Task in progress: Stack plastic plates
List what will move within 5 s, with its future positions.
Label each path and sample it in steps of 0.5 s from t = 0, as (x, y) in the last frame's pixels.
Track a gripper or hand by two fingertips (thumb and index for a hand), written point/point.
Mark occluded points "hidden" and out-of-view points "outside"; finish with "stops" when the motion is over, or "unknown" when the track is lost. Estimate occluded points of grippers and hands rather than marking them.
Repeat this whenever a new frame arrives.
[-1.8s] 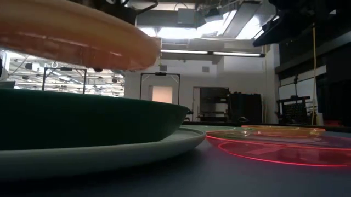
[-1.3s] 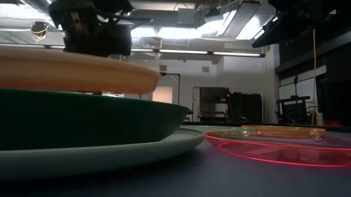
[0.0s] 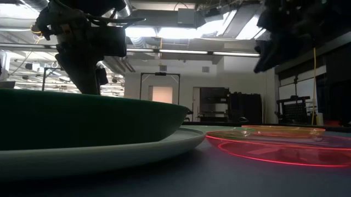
translucent orange plate: (283, 131) (283, 131) (283, 131) (262, 129) (252, 129) (250, 128) (248, 128) (247, 128) (247, 128) (248, 121) (260, 114)
translucent green plate: (283, 134) (283, 134) (283, 134) (262, 132) (252, 131) (250, 131) (248, 130) (247, 130) (247, 130) (248, 124) (259, 116)
robot's left gripper: (97, 105)/(94, 100) (98, 105)/(95, 100) (98, 104)/(95, 100) (111, 89)/(109, 83) (143, 75)/(143, 69) (149, 79)/(150, 74) stops
robot's right gripper: (261, 72)/(255, 73) (268, 110)/(262, 110) (274, 138)/(268, 135) (252, 132)/(249, 128) (246, 135)/(243, 130) (240, 128)/(237, 123) (248, 109)/(245, 105) (267, 114)/(259, 111) (272, 128)/(264, 124) (280, 139)/(272, 136) (289, 142)/(289, 142)

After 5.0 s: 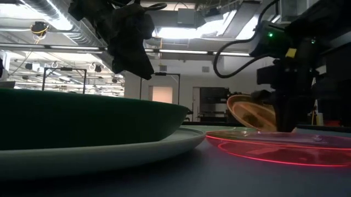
translucent orange plate: (260, 114) (271, 118) (282, 121) (264, 120) (247, 115) (231, 104) (218, 95) (217, 95) (217, 95) (216, 101) (207, 117)
translucent green plate: (259, 116) (270, 119) (281, 123) (264, 122) (248, 119) (234, 111) (222, 104) (221, 104) (221, 104) (221, 104) (230, 115)
robot's left gripper: (150, 78)/(152, 73) (150, 78)/(152, 73) (150, 78)/(152, 73) (152, 76)/(154, 71) (165, 63)/(167, 57) (167, 62)/(169, 57) (178, 66)/(180, 62) (185, 68)/(188, 66) (187, 66)/(189, 65) (190, 62)/(191, 61) (196, 76)/(197, 76)
robot's right gripper: (289, 142)/(289, 142) (333, 141)/(333, 141) (329, 141)/(329, 141) (308, 123)/(308, 123) (261, 111)/(261, 111) (241, 87)/(241, 87) (232, 79)/(232, 79) stops

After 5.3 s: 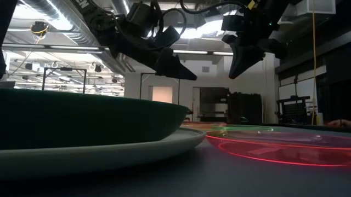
translucent green plate: (242, 130) (246, 130) (246, 130) (246, 130) (246, 130) (243, 129) (231, 122) (220, 111) (208, 99) (201, 95) (198, 96)
human hand: (335, 125)/(328, 124) (333, 117)/(335, 112) (332, 115)/(334, 111) (332, 114)/(333, 110) outside outside outside outside outside outside outside
robot's left gripper: (195, 78)/(196, 78) (194, 79)/(195, 79) (194, 79)/(195, 79) (194, 79)/(195, 79) (194, 79)/(195, 79) (194, 79)/(195, 78) (198, 75)/(198, 75) (201, 71)/(200, 71) (201, 72)/(200, 71) (197, 79)/(196, 79) (195, 83)/(194, 83)
robot's right gripper: (231, 78)/(231, 78) (250, 88)/(248, 88) (276, 116)/(260, 114) (282, 137)/(264, 132) (276, 136)/(269, 134) (270, 134)/(270, 134) (254, 121)/(254, 121) (232, 98)/(232, 98) (225, 91)/(225, 91) (217, 85)/(217, 85) (217, 85)/(217, 85)

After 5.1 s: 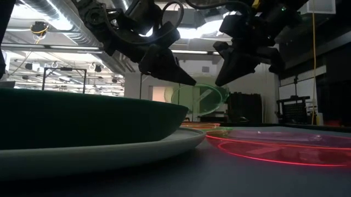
translucent green plate: (197, 96) (196, 101) (192, 78) (163, 53) (118, 40) (87, 54) (69, 71) (67, 80) hidden hidden hidden
robot's left gripper: (195, 83)/(194, 83) (194, 83)/(194, 83) (189, 57)/(189, 57) (156, 19)/(156, 18) outside (64, 20)/(64, 20) (42, 72)/(37, 71) (49, 76)/(27, 71) (52, 71)/(29, 63) (59, 57)/(36, 46) (117, 70)/(109, 66)
robot's right gripper: (217, 85)/(217, 85) (219, 86)/(215, 84) (230, 62)/(226, 60) (232, 56)/(229, 54) stops

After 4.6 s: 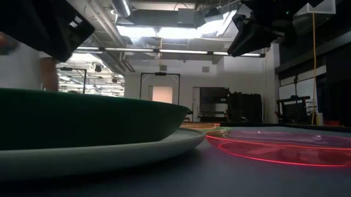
translucent orange plate: (195, 126) (195, 126) (195, 126) (195, 126) (195, 126) (195, 126) (195, 126) (192, 125) (191, 124) (187, 118) (183, 112)
robot's left gripper: (65, 58)/(43, 48) (130, 75)/(125, 71) (166, 78)/(166, 77) (170, 85)/(171, 85) (171, 85)/(172, 85) (171, 84)/(173, 84) (171, 84)/(173, 84) (171, 84)/(173, 84) (171, 84)/(173, 84) (178, 76)/(180, 76) (186, 65)/(187, 65)
robot's right gripper: (232, 56)/(228, 54) (231, 55)/(228, 54) (229, 58)/(224, 54) (219, 86)/(213, 80) (217, 116)/(210, 111) (215, 129)/(209, 124) (215, 130)/(212, 128) (214, 129)/(214, 129) (213, 128)/(213, 128) (207, 115)/(207, 115) (202, 110)/(202, 110)

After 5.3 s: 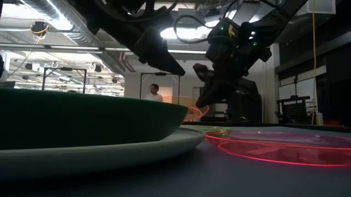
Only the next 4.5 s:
translucent orange plate: (181, 108) (172, 101) (170, 101) (168, 100) (168, 101) (169, 105) (170, 106) (175, 97) (179, 64) (146, 50)
robot's left gripper: (183, 73)/(184, 73) (173, 87)/(173, 87) (166, 94)/(165, 95) (165, 95)/(165, 95) (165, 95)/(165, 95) (165, 95)/(165, 95) (166, 94)/(166, 94) (171, 85)/(171, 85) (172, 47)/(172, 47) (129, 25)/(129, 25)
robot's right gripper: (197, 106)/(197, 106) (191, 99)/(191, 99) (188, 95)/(188, 95) (187, 94)/(187, 94) (187, 94)/(187, 94) (187, 95)/(186, 93) (197, 98)/(193, 93) (217, 90)/(212, 86) (220, 93)/(215, 89) (220, 93)/(214, 89)

